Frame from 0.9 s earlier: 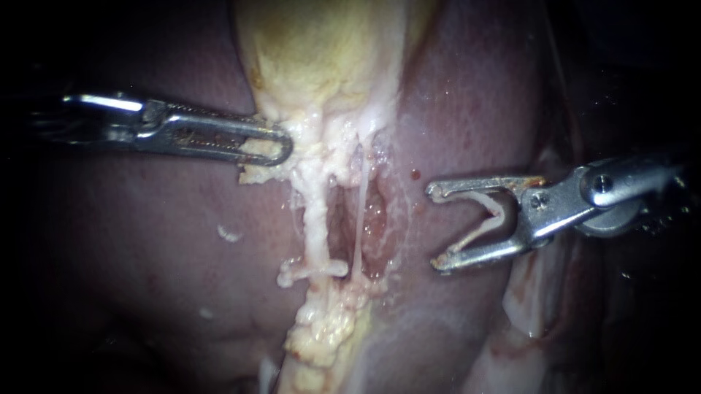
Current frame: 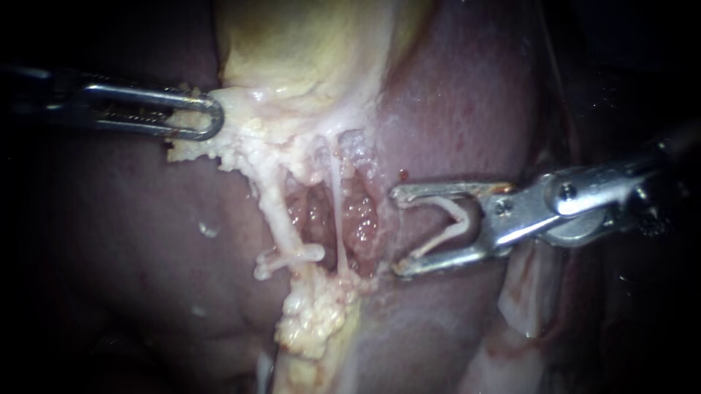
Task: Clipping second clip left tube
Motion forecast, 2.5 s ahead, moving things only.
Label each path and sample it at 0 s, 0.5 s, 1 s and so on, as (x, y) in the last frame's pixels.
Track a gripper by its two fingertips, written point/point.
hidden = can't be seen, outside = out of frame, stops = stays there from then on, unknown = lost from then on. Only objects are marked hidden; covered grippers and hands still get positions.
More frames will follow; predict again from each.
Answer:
white surgical clip: (436, 230) (361, 239) (308, 258) (281, 274) (283, 291) (274, 293)
closed white surgical clip: (289, 260) (291, 262) (287, 263) (280, 268) (279, 283) (275, 287)
thick white duct: (280, 222) (282, 224) (278, 224) (271, 229) (271, 238) (269, 242)
right gripper: (391, 194)/(393, 270) (321, 212)/(319, 282) (280, 230)/(268, 298) (239, 250)/(241, 315) (239, 271)/(245, 329) (232, 285)/(235, 316)

